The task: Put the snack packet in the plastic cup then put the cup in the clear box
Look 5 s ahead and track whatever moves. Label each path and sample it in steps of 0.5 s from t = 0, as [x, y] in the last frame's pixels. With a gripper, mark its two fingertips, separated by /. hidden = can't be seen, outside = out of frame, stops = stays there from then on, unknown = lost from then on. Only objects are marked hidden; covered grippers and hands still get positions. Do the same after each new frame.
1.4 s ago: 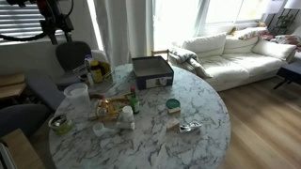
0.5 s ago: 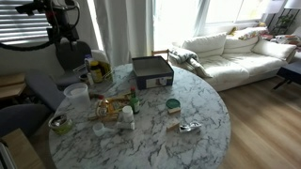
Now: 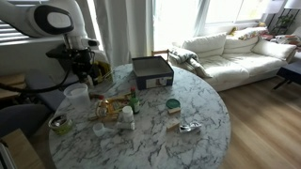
orange and silver snack packet: [104, 109] [104, 109] [104, 109] [104, 110] [104, 110] [105, 109] [108, 102] [106, 92] [95, 82] [85, 72] [80, 69]
gripper: [96, 85]/[83, 83] [97, 89]/[85, 86] [105, 99]/[93, 94] [110, 106]/[98, 101] [109, 107]/[102, 104] [108, 104]/[107, 104] [112, 97]/[112, 97] [110, 80]/[110, 80] [99, 64]/[99, 64] [82, 58]/[81, 58] [79, 59]/[79, 59]

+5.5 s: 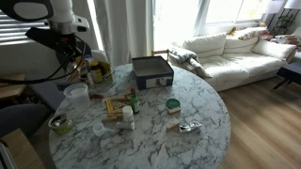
orange and silver snack packet: [77, 71] [73, 78] [80, 83] [79, 86] [82, 87] [83, 87] [77, 89] [76, 88] [76, 87] [76, 87] [78, 88]
gripper: [73, 61]/[73, 61] [71, 69]/[71, 69] [76, 75]/[76, 75] [71, 80]/[71, 80] [72, 88]/[70, 86] [79, 83]/[70, 77] [79, 85]/[66, 76] [86, 89]/[75, 80] [86, 89]/[75, 79] [83, 87]/[72, 76] [89, 93]/[78, 83]

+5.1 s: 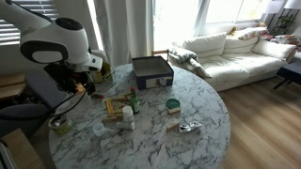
orange and silver snack packet: [78, 88] [79, 90] [79, 89] [81, 86] [83, 77] [85, 65] [87, 54] [92, 57] [95, 63] [95, 67] [97, 68]
translucent plastic cup: [80, 97] [81, 97] [80, 97] [83, 95] [85, 87] [87, 76] [90, 65] [96, 67] [99, 72] [100, 76] [101, 78]
gripper: [90, 94]/[79, 84] [91, 96]/[81, 87] [88, 93]/[83, 88] [87, 89]/[87, 89] [95, 79]/[94, 78] [98, 60]/[97, 59] [95, 56]/[94, 56] [99, 59]/[99, 58] [103, 66]/[102, 65] [102, 70]/[102, 70] [104, 73]/[99, 68]

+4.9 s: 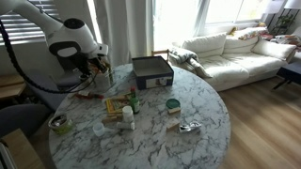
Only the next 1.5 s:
gripper: [104, 73]/[100, 69] [108, 69]/[100, 61] [107, 62]/[100, 53] [95, 48]/[85, 38]

